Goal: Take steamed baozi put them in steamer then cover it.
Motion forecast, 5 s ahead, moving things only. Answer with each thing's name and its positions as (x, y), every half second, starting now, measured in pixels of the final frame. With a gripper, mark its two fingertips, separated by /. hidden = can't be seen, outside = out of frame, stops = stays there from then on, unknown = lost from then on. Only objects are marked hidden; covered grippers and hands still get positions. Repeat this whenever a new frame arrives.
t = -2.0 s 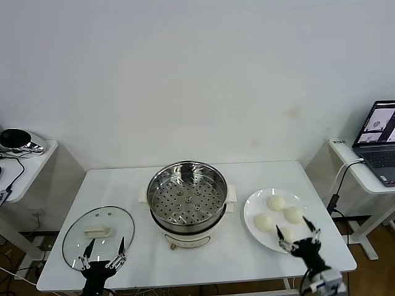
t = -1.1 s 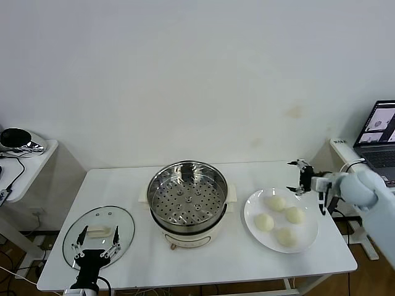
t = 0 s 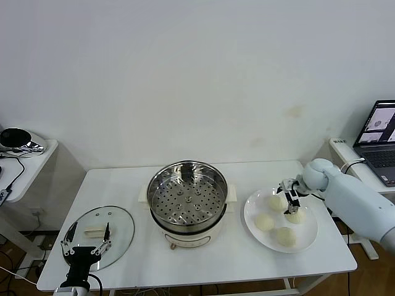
white baozi: (276, 203) (276, 203) (275, 199) (262, 175) (220, 160) (195, 171) (188, 180) stops
robot's left gripper: (78, 221)/(109, 221) (78, 221)/(109, 221) (80, 220)/(111, 221) (87, 220)/(117, 221) (81, 218)/(112, 218) (75, 214)/(107, 214) (72, 212)/(105, 211) (72, 210)/(105, 209) (74, 207)/(107, 207) (75, 208)/(107, 208) (72, 210)/(105, 210)
robot's right gripper: (279, 192)/(285, 211) (280, 195)/(284, 209) (279, 193)/(282, 204) (260, 157)/(264, 169) (207, 153)/(214, 165) (186, 169)/(197, 176) (183, 174)/(196, 179) (180, 166)/(201, 176) (238, 159)/(250, 181) (272, 187)/(280, 210) (272, 203)/(280, 225)

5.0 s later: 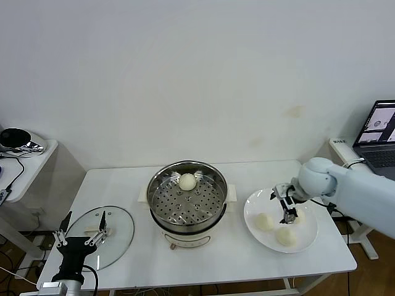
white baozi: (264, 222) (264, 222) (266, 212) (268, 203) (239, 163) (192, 176) (177, 188) (169, 196) stops
robot's left gripper: (72, 210)/(105, 210) (70, 211)/(103, 210) (69, 209)/(102, 209) (71, 206)/(104, 206) (71, 204)/(104, 204) (68, 203)/(101, 202) (68, 203)/(102, 201) (69, 203)/(103, 202) (73, 201)/(106, 201) (78, 203)/(110, 204) (77, 208)/(110, 209)
robot's right gripper: (272, 203)/(280, 225) (266, 213)/(274, 234) (265, 214)/(270, 228) (269, 185)/(273, 200) (232, 152)/(236, 169) (191, 172)/(195, 188) (177, 182)/(179, 197) (171, 184)/(172, 203) (190, 167)/(193, 190) (255, 174)/(263, 198) (288, 206)/(299, 230)

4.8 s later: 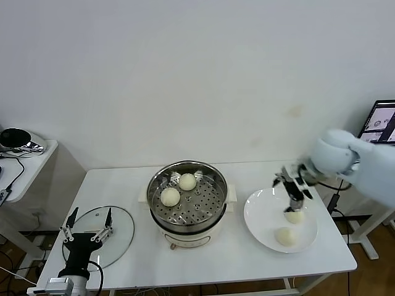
white baozi: (286, 236) (286, 236) (286, 236) (286, 235) (281, 209) (247, 182) (205, 186) (189, 202) (187, 212) stops
robot's left gripper: (78, 206)/(111, 207) (75, 211)/(108, 211) (73, 212)/(105, 212) (73, 212)/(105, 211) (74, 210)/(107, 209) (73, 208)/(106, 208) (68, 208)/(101, 207) (65, 209)/(99, 207) (66, 210)/(100, 208) (68, 206)/(102, 204) (76, 204)/(108, 204)
robot's right gripper: (281, 193)/(291, 217) (290, 219)/(301, 243) (287, 226)/(297, 248) (287, 229)/(292, 242) (285, 206)/(289, 218) (242, 162)/(247, 174) (195, 182)/(205, 192) (186, 204)/(199, 209) (178, 205)/(198, 212) (206, 182)/(227, 197) (265, 177)/(278, 199)

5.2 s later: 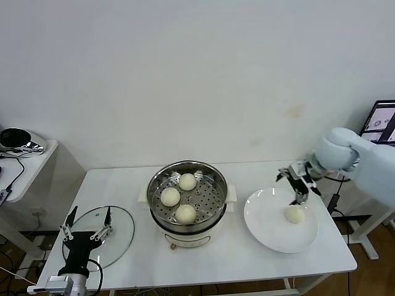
white baozi: (294, 215) (294, 215) (294, 215) (295, 207) (295, 197) (276, 184) (228, 166) (206, 187) (207, 194) (208, 197) (208, 197)
robot's left gripper: (77, 205)/(109, 205) (75, 209)/(108, 209) (72, 209)/(105, 209) (72, 210)/(105, 210) (72, 209)/(104, 209) (76, 207)/(109, 207) (77, 205)/(110, 205) (75, 205)/(108, 205) (74, 205)/(107, 205) (74, 205)/(106, 204) (70, 211)/(103, 209)
robot's right gripper: (283, 184)/(293, 206) (306, 198)/(314, 220) (300, 203)/(306, 224) (293, 206)/(297, 223) (297, 201)/(300, 212) (277, 164)/(280, 177) (225, 161)/(228, 175) (207, 180)/(209, 194) (206, 186)/(209, 200) (205, 175)/(208, 198) (199, 153)/(190, 176)

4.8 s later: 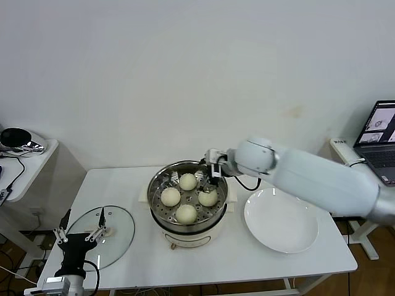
glass lid with cream handle: (99, 238) (99, 238) (99, 238) (99, 238) (99, 238) (97, 238) (96, 238) (94, 238) (105, 219) (116, 200) (140, 187)
robot's left gripper: (71, 208)/(103, 206) (72, 214)/(104, 215) (83, 221)/(102, 235) (92, 224)/(99, 241) (90, 215)/(95, 231) (90, 207)/(95, 223) (91, 207)/(96, 218) (92, 212)/(93, 214) (68, 197)/(69, 199) (86, 164)/(87, 166) (134, 159)/(135, 161)
robot's right gripper: (200, 163)/(197, 187) (221, 138)/(202, 158) (319, 169)/(289, 173) (375, 198)/(339, 195) (390, 210)/(352, 205) (394, 216)/(356, 210) (389, 217)/(351, 211) (382, 214)/(346, 209) (369, 211)/(333, 209) (350, 208)/(316, 207) (338, 208)/(305, 207)

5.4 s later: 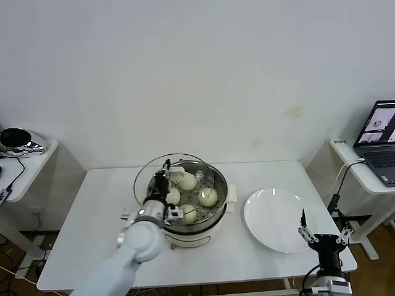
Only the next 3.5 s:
glass lid with cream handle: (174, 185) (185, 189) (187, 191) stops
robot's left gripper: (168, 158)/(168, 160) (183, 161)/(183, 163) (185, 164)/(185, 165) (186, 167)/(186, 168) (182, 163)/(185, 174) (168, 169)/(183, 188) (108, 205)/(139, 211) (92, 246)/(122, 244)
robot's right gripper: (337, 209)/(304, 208) (334, 209)/(302, 208) (332, 209)/(300, 209) (329, 210)/(298, 210) (327, 210)/(296, 210) (325, 212)/(294, 212) (306, 217)/(277, 219) (289, 228)/(262, 233)

